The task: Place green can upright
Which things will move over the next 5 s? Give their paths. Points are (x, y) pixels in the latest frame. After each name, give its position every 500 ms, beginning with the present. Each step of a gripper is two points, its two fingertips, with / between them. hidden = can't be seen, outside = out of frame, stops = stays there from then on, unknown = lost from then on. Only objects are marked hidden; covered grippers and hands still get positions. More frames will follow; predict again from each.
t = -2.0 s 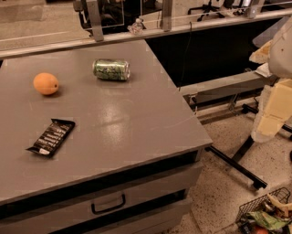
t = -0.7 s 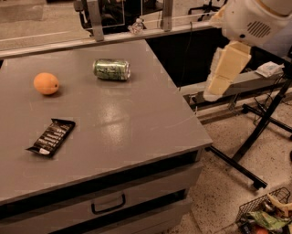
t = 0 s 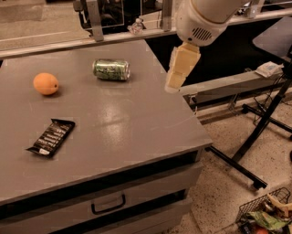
robot gripper: (171, 90)/(179, 24) (163, 89)/(172, 23) (149, 86)/(157, 21) (137, 88)/(137, 27) (128, 91)/(126, 34) (121, 92)/(121, 40) (114, 89)/(115, 40) (107, 87)/(109, 40) (100, 88)/(103, 43) (97, 85)/(99, 61) (89, 76)/(93, 59)

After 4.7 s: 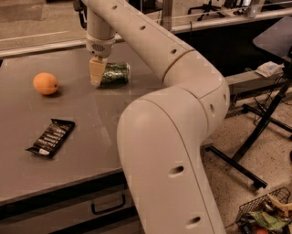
green can: (112, 75) (104, 65) (97, 56) (92, 47) (95, 44) (105, 50) (107, 55) (107, 61) (104, 66) (103, 70) (103, 74)
robot gripper: (96, 85)/(98, 67) (86, 71)/(91, 55) (76, 58)/(84, 44) (70, 46)/(80, 33) (73, 37)/(83, 24) (83, 41)/(91, 28) (86, 45)/(94, 32) (86, 49)/(95, 37) (86, 55)/(95, 42) (86, 61)/(95, 46) (86, 65)/(95, 50)

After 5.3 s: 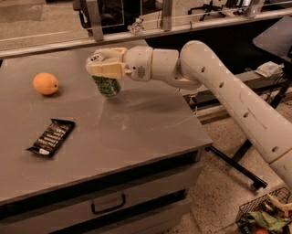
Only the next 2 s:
green can: (104, 76) (106, 79) (107, 83) (113, 84) (109, 82)
robot gripper: (88, 68)/(96, 52) (89, 72)/(98, 56) (91, 75)/(100, 59) (98, 85)/(119, 54) (111, 87)/(137, 51)

